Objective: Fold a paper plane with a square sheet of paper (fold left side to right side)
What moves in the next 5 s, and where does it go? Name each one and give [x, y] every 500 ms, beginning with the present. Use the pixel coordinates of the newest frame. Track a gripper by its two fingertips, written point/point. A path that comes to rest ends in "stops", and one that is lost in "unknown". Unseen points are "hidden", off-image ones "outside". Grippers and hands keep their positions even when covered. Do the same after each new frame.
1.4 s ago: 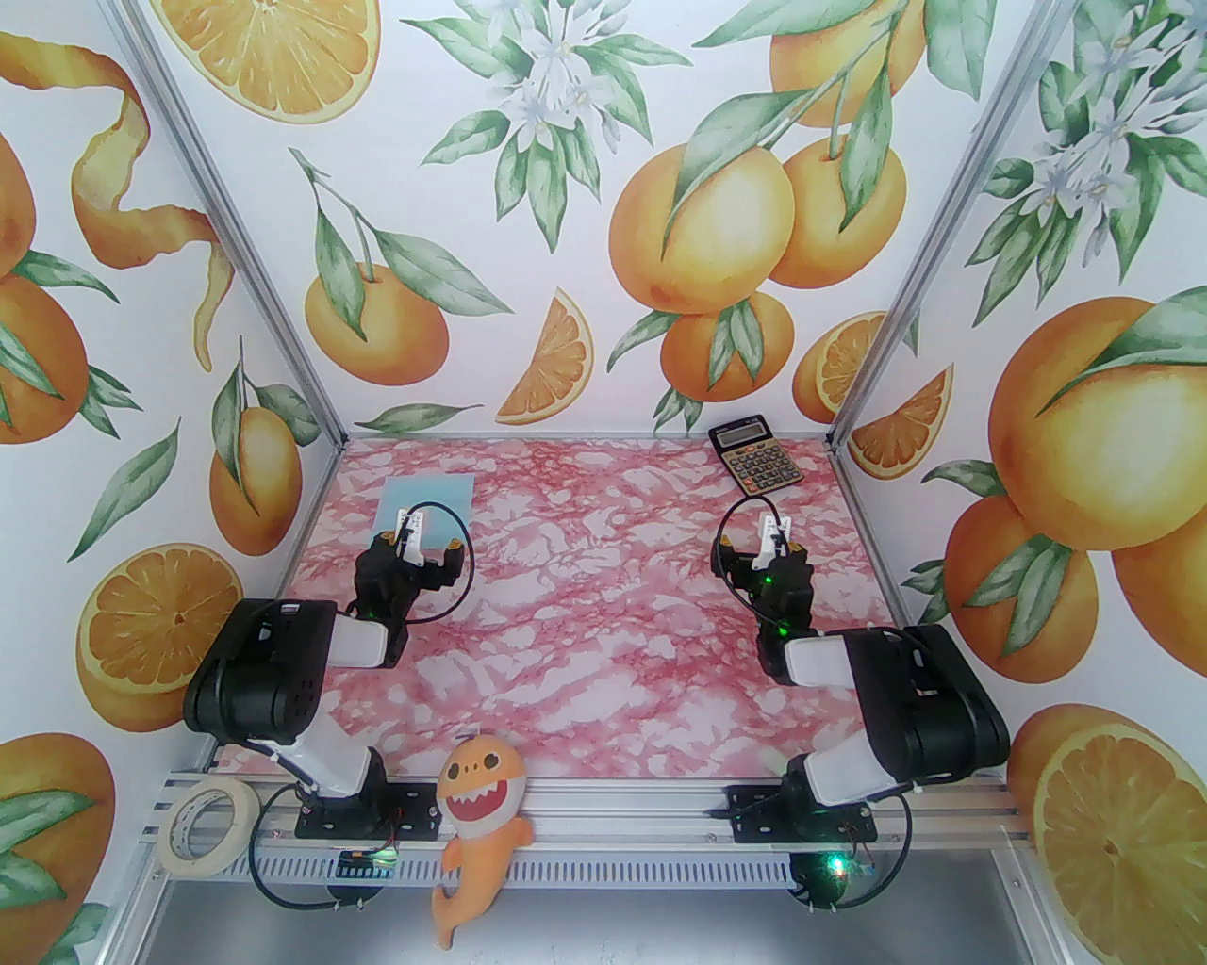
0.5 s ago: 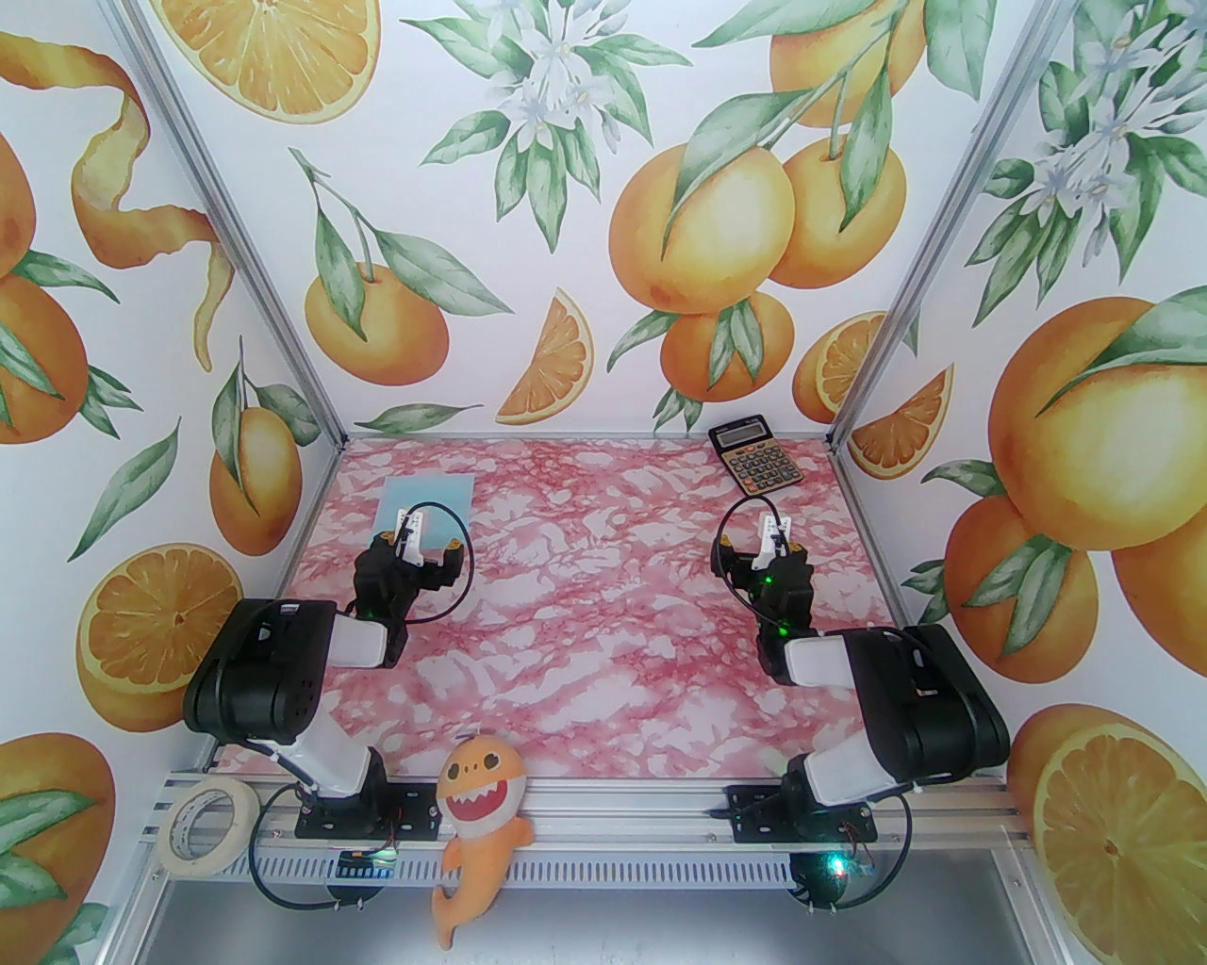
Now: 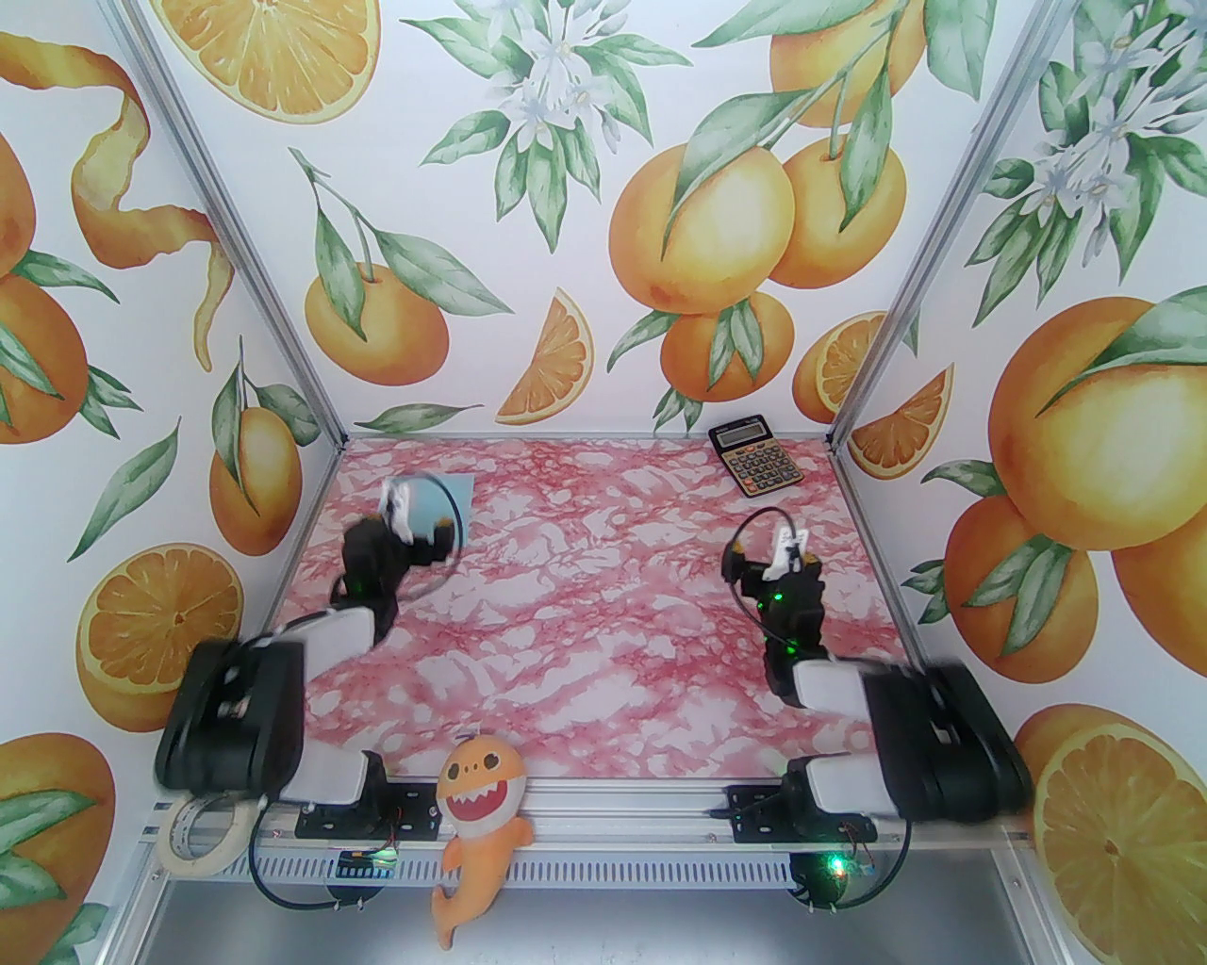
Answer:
light blue square paper: [424, 511] [427, 511] [431, 511] [512, 537] [576, 559] [583, 562] [583, 562] [586, 562] stops
left gripper: [377, 518]/[447, 522] [391, 525]/[435, 527] [404, 531]/[423, 531] [488, 556]/[498, 557] [533, 555]/[546, 552] [515, 549]/[528, 543] [505, 559]/[516, 554] [521, 566]/[531, 564] [543, 561]/[567, 548] [549, 559]/[582, 540] [542, 564]/[574, 547]
right gripper: [736, 547]/[811, 556] [706, 529]/[756, 539] [676, 512]/[701, 521] [660, 505]/[676, 515] [657, 538]/[669, 545] [651, 574]/[659, 580] [642, 577]/[649, 582] [638, 572]/[646, 577] [637, 571]/[645, 577] [640, 569]/[648, 575] [645, 565]/[653, 571]

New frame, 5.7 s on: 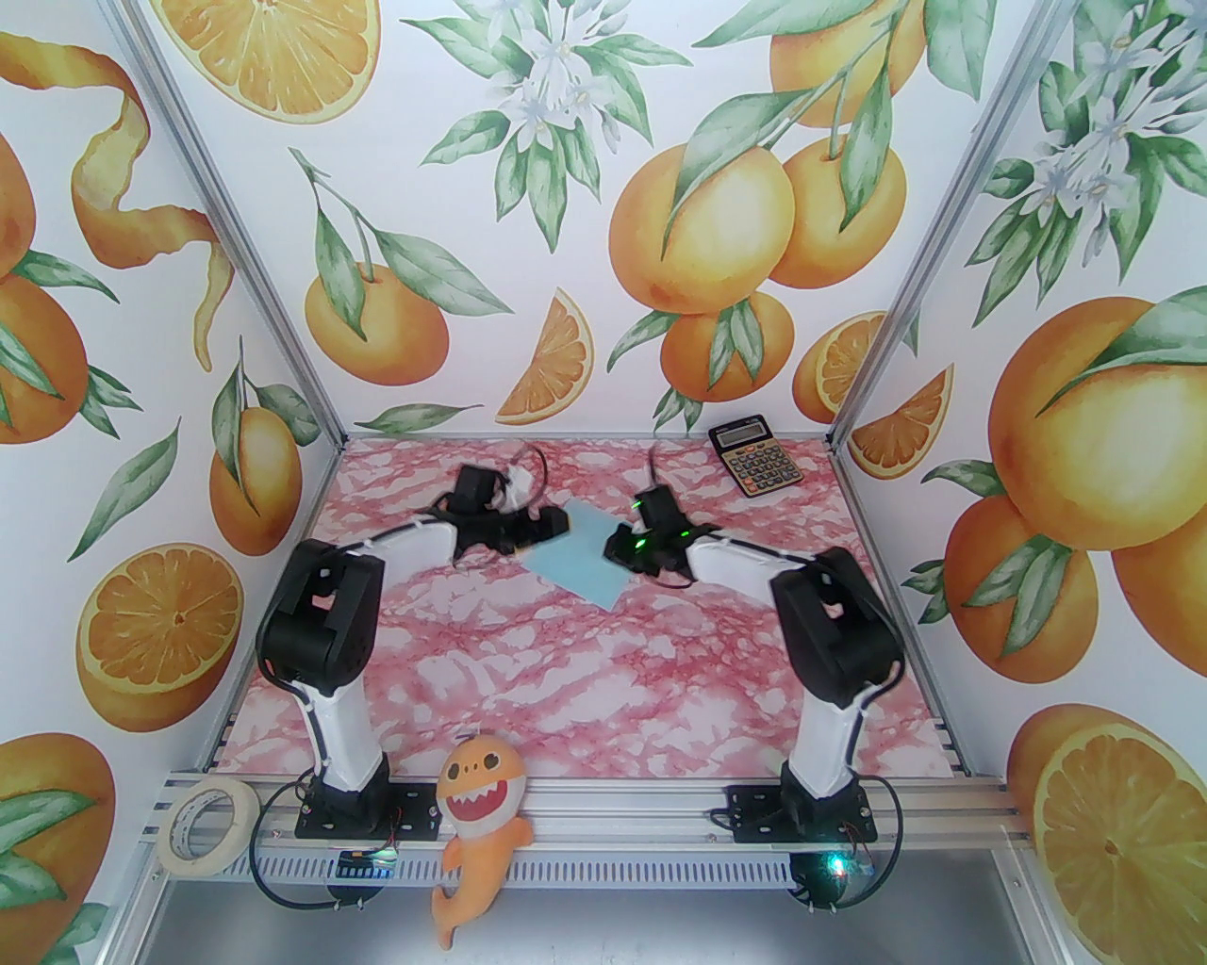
light blue square paper: [585, 554] [609, 552] [612, 552] [613, 552] [617, 550] [622, 548] [627, 544] [632, 539] [633, 536] [624, 540] [615, 544]
left gripper: [522, 552]/[560, 533] [526, 540]/[558, 526] [541, 543]/[573, 535] [544, 547]/[562, 544] [563, 553]/[583, 543] [589, 559]/[620, 539] [606, 554]/[641, 529] [615, 541]/[648, 515] [615, 533]/[648, 508] [599, 539]/[633, 517] [584, 539]/[616, 519]
right gripper: [621, 560]/[628, 565] [643, 586]/[651, 592] [661, 563]/[669, 569] stops

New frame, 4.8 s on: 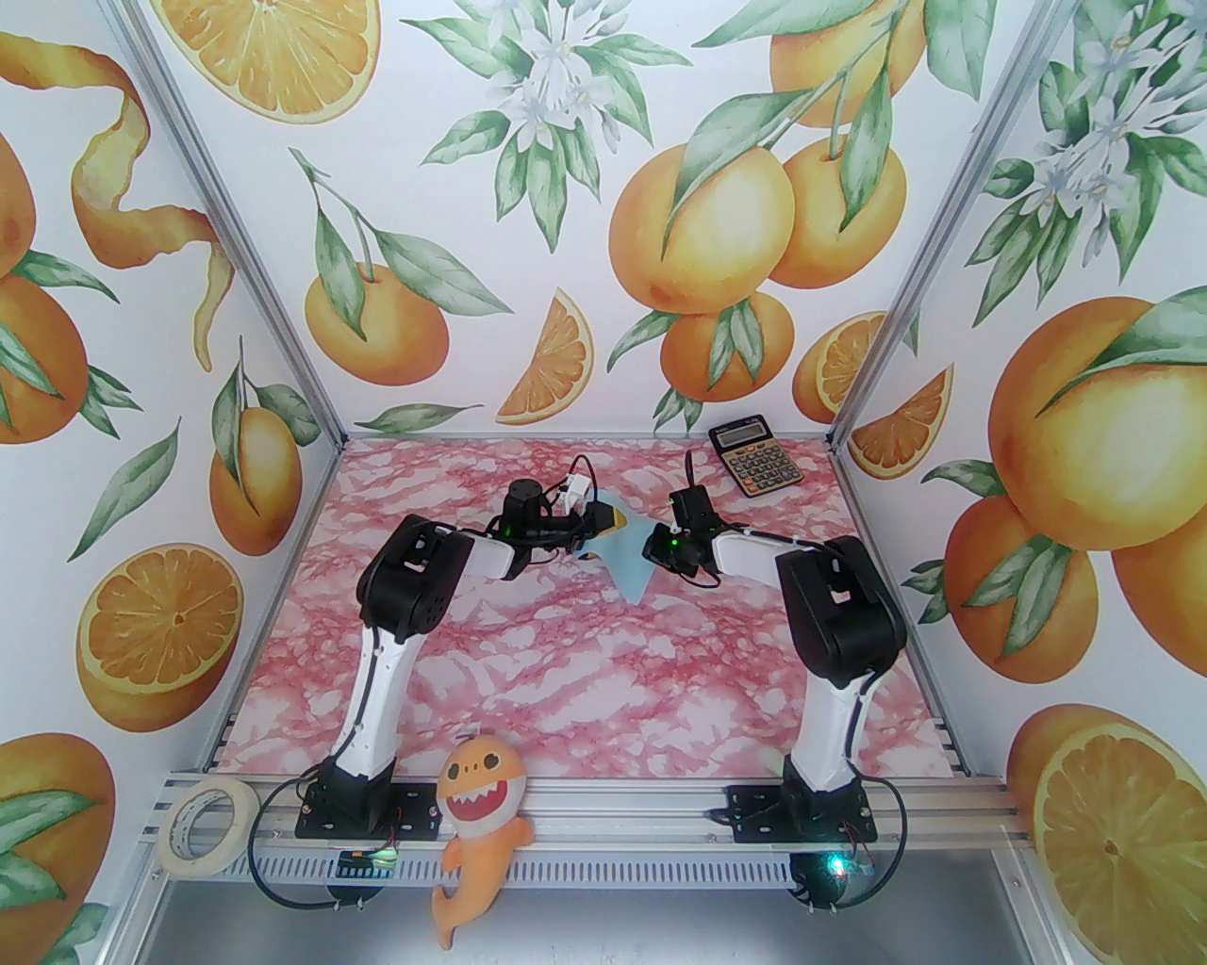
light blue square paper: [617, 545] [611, 543] [616, 547] [624, 553] [624, 555] [626, 556] [629, 556] [631, 558] stops
left gripper: [592, 541]/[624, 520] [567, 535]/[599, 516] [578, 542]/[608, 526] [598, 552]/[624, 539] [598, 552]/[624, 539] [600, 553]/[625, 540] [602, 554]/[626, 541] [596, 546]/[623, 533] [593, 541]/[620, 533] [602, 562]/[617, 561] [602, 562]/[618, 560]

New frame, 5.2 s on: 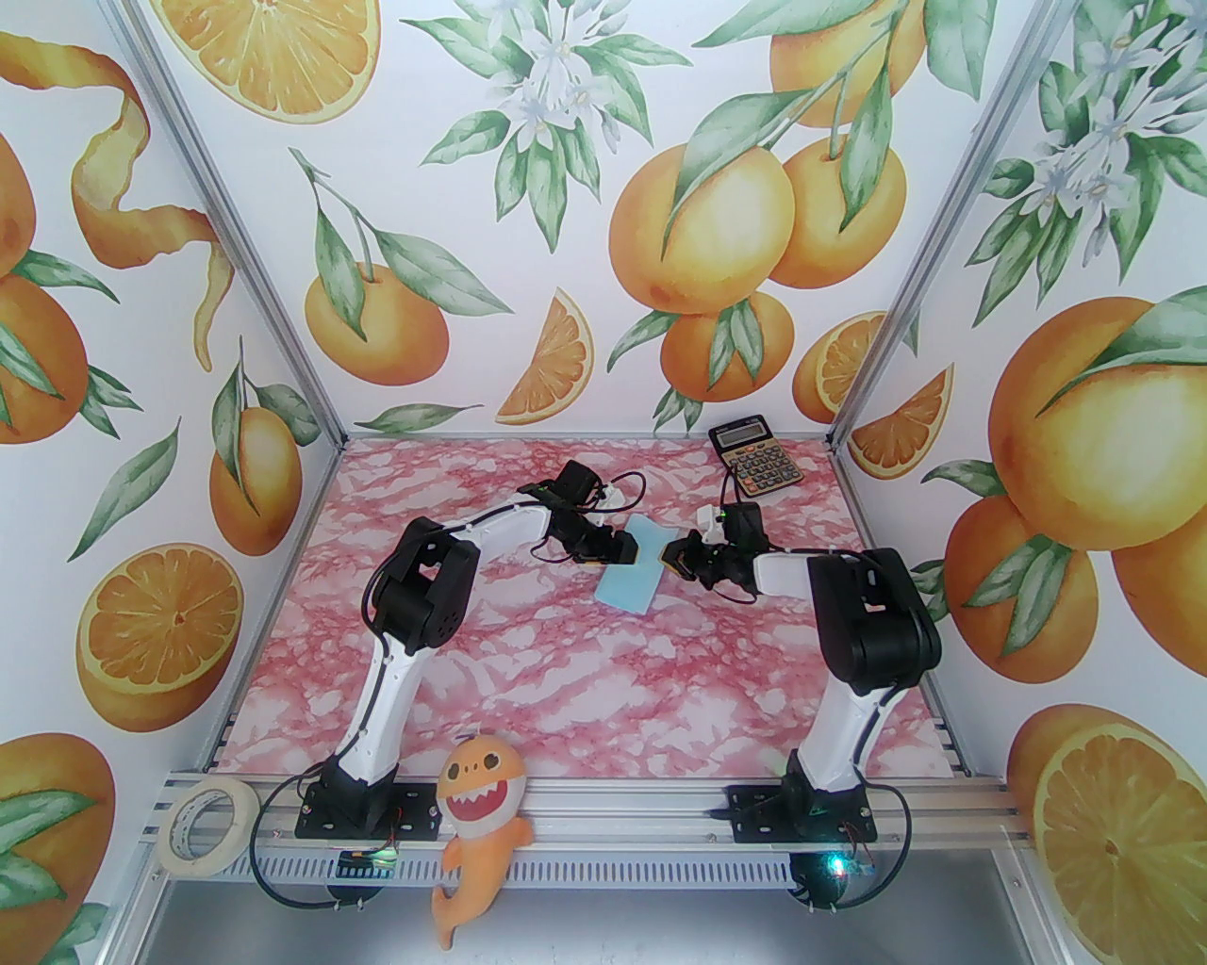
left gripper: [602, 562]/[619, 560] [580, 554]/[600, 549] [575, 554]/[594, 547] [544, 541]/[568, 531] [540, 533]/[567, 524] [572, 558]/[595, 551] [582, 563]/[612, 557] stops
right gripper: [662, 558]/[675, 573] [649, 542]/[664, 557] [624, 523]/[641, 538] [603, 519]/[622, 536] [605, 523]/[624, 539] [630, 531]/[647, 545] [635, 538]/[651, 552] [639, 543]/[654, 556] [642, 546]/[658, 558] stops

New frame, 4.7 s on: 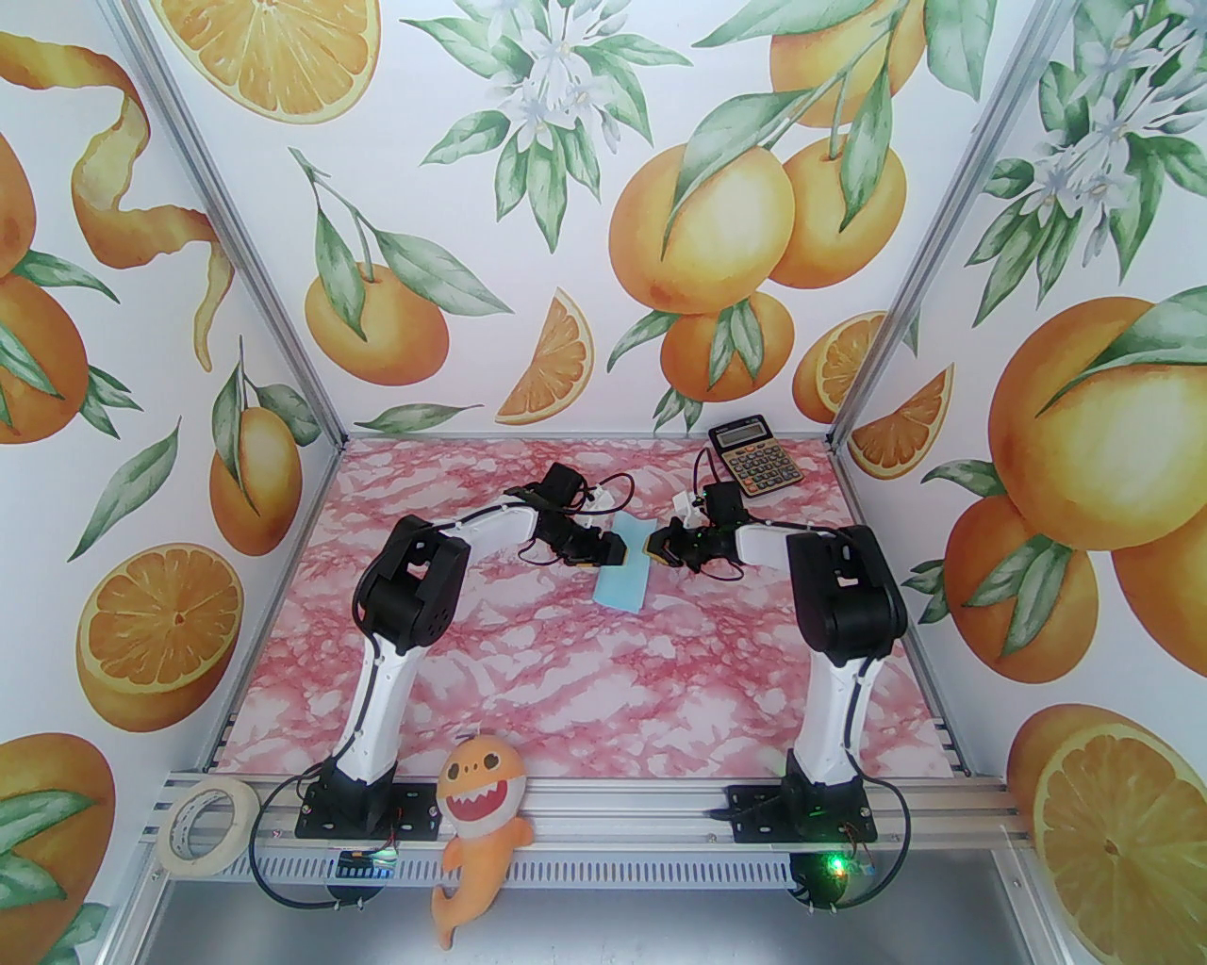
right gripper: [647, 550]/[662, 562] [646, 550]/[662, 563] [645, 550]/[662, 564] [649, 545]/[671, 565] [657, 540]/[678, 562] [664, 535]/[685, 558] [667, 536]/[686, 557] [664, 541]/[682, 559] [655, 546]/[672, 563] [651, 553]/[665, 567] [646, 560]/[658, 572]

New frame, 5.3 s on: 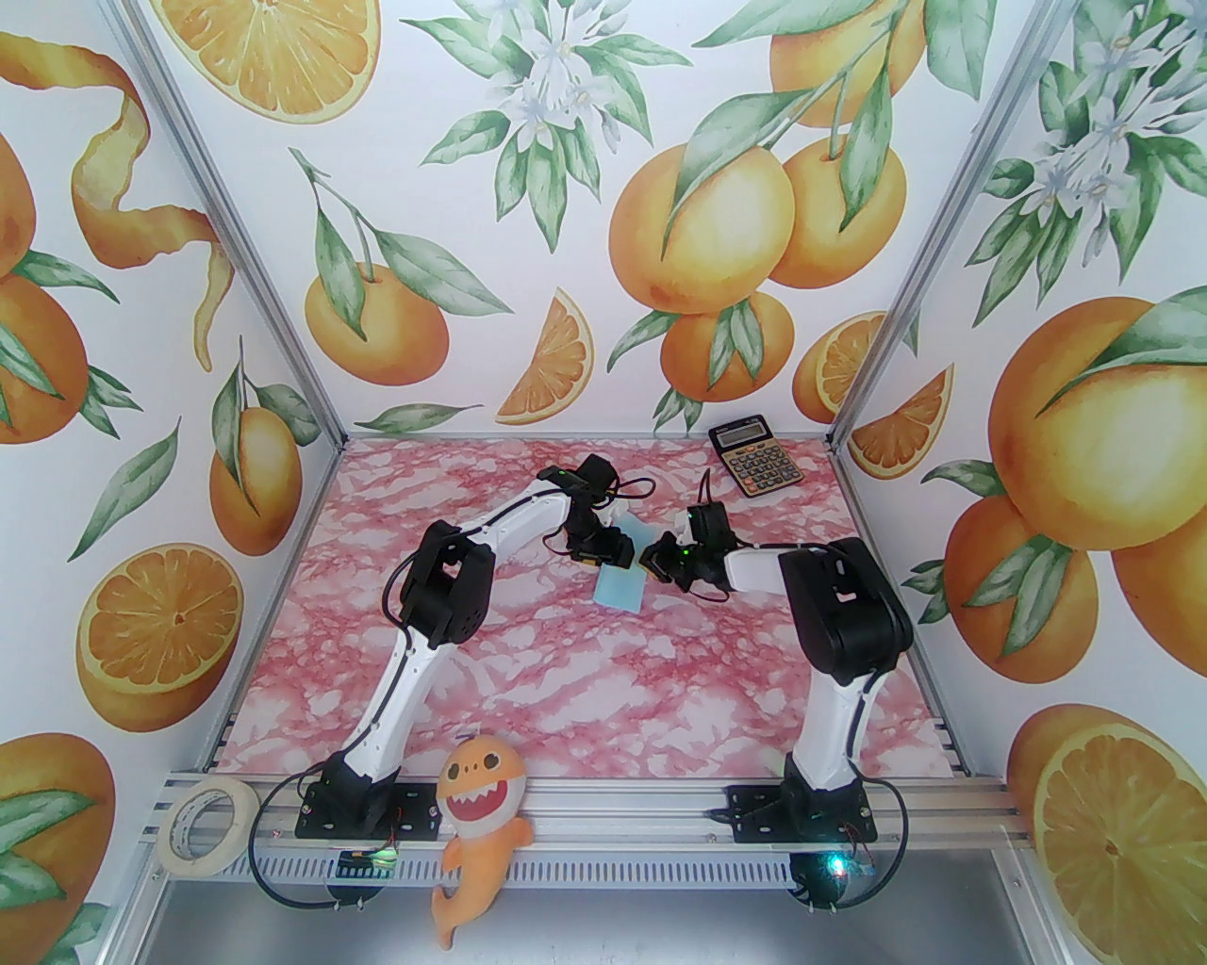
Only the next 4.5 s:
left gripper: [586, 562]/[598, 562] [577, 560]/[588, 560] [583, 560]/[594, 560] [589, 560]/[600, 560] [591, 560]/[603, 560] [591, 560]/[602, 559] [592, 560]/[603, 558] [593, 557]/[605, 555] [598, 544]/[609, 542] [598, 539]/[609, 537]

